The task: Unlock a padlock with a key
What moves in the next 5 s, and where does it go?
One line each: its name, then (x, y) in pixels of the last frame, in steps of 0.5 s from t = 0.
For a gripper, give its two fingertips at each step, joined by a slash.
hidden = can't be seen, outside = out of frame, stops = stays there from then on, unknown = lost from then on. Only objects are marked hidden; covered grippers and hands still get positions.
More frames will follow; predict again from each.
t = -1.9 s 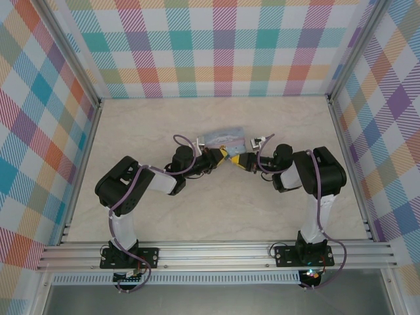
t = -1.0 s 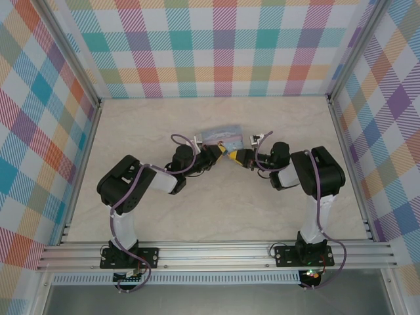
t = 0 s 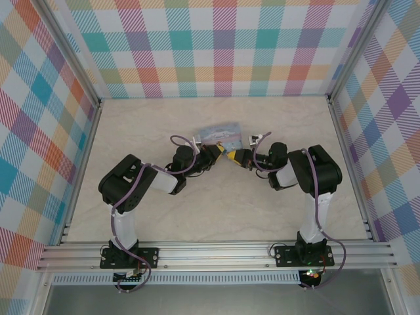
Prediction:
light blue tin box with pink rim: (220, 138) (222, 141) (221, 139) (220, 137) (222, 138) (222, 138) (222, 138) (222, 138) (224, 139) (226, 140) (228, 141)

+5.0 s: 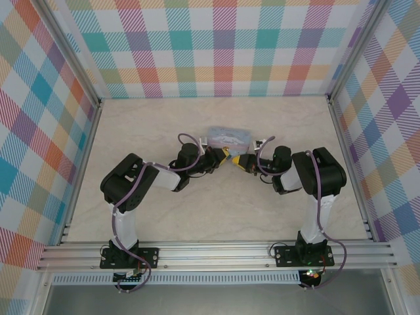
light blue tin box with pink rim: (228, 141) (229, 141) (230, 142) (229, 143) (227, 146) (225, 148) (222, 149) (219, 150) stops
small blue padlock: (228, 157) (228, 156) (229, 157) (229, 160) (225, 162) (222, 165) (219, 167) (215, 169) (215, 168) stops
small silver key: (232, 160) (232, 160) (230, 175) (228, 181) (227, 181) (227, 181) (227, 181) (227, 181) hidden hidden hidden
robot's left gripper: (228, 154)/(229, 153) (228, 154)/(229, 153) (230, 155)/(230, 154) (228, 156)/(229, 156) (224, 158)/(224, 158) (220, 159)/(220, 159) (215, 161)/(216, 160) (214, 167)/(216, 164) (193, 168)/(199, 163) (187, 169)/(193, 163) (186, 169)/(192, 163)
robot's right gripper: (234, 158)/(234, 158) (234, 156)/(234, 157) (233, 156)/(234, 156) (235, 157)/(236, 158) (238, 166)/(242, 167) (236, 161)/(241, 162) (236, 160)/(243, 161) (229, 181)/(237, 176) (222, 181)/(230, 175) (223, 182)/(229, 178) (226, 181)/(226, 181)

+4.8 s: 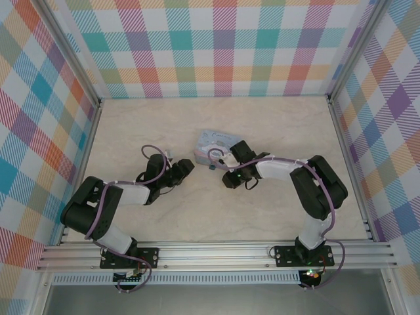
small silver key: hidden hidden (222, 161) hidden hidden hidden hidden (220, 152) stops
robot's left gripper: (187, 169)/(193, 163) (185, 167)/(191, 161) (201, 157)/(207, 152) (202, 164)/(205, 155) (208, 168)/(209, 159) (213, 166)/(213, 163) (216, 156)/(216, 156) (217, 148)/(217, 148) stops
robot's right gripper: (226, 181)/(228, 179) (227, 179)/(227, 179) (224, 161)/(224, 161) (225, 159)/(225, 159) (217, 166)/(217, 166) (214, 165)/(214, 165) (220, 171)/(226, 157) (225, 159)/(228, 153) (219, 159)/(219, 155) stops

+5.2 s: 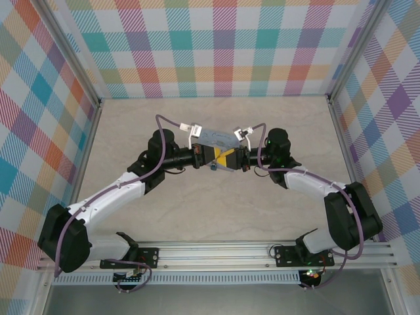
small silver key: (221, 154) (221, 154) (219, 156) (220, 162) (224, 162) hidden hidden hidden hidden hidden hidden
robot's left gripper: (219, 149)/(219, 149) (219, 151)/(219, 151) (219, 151)/(219, 151) (196, 142)/(207, 144) (193, 168)/(204, 166) (197, 171)/(211, 171) (206, 165)/(219, 167) (215, 162)/(224, 164) (216, 163)/(224, 162) stops
robot's right gripper: (218, 157)/(218, 156) (218, 157)/(218, 156) (218, 157)/(218, 157) (223, 161)/(223, 161) (227, 160)/(227, 160) (232, 155)/(232, 155) (229, 150)/(229, 150) stops

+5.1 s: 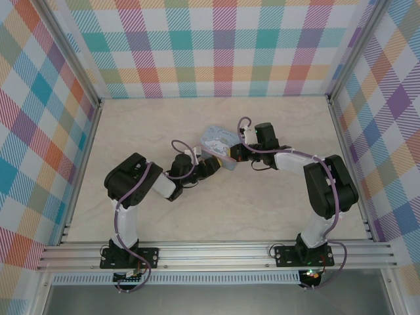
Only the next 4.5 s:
robot's right gripper: (229, 151)/(229, 151) (229, 151)/(229, 151) (229, 151)/(229, 151) (229, 151)/(229, 151) (229, 151)/(229, 151) (229, 151)/(229, 151) (229, 151)/(229, 151) (229, 151)/(229, 151) (231, 153)/(231, 153) (238, 160)/(238, 160)

